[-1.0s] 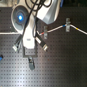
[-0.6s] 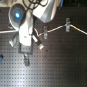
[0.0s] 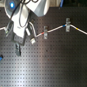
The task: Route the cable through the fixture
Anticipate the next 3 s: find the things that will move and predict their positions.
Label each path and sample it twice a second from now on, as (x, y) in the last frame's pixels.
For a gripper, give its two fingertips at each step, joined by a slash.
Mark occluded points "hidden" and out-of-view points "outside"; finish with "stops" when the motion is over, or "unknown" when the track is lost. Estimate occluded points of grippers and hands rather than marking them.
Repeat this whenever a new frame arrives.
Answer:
white cable with colored bands: (41, 34) (40, 33) (40, 32) (40, 32) (41, 30) (41, 31) (42, 31)
robot's right gripper: (28, 22)/(28, 21) (28, 16)/(28, 15) (28, 14)/(28, 13) (26, 15)/(26, 14) (23, 13)/(23, 13) (24, 15)/(25, 15) (25, 17)/(26, 17)

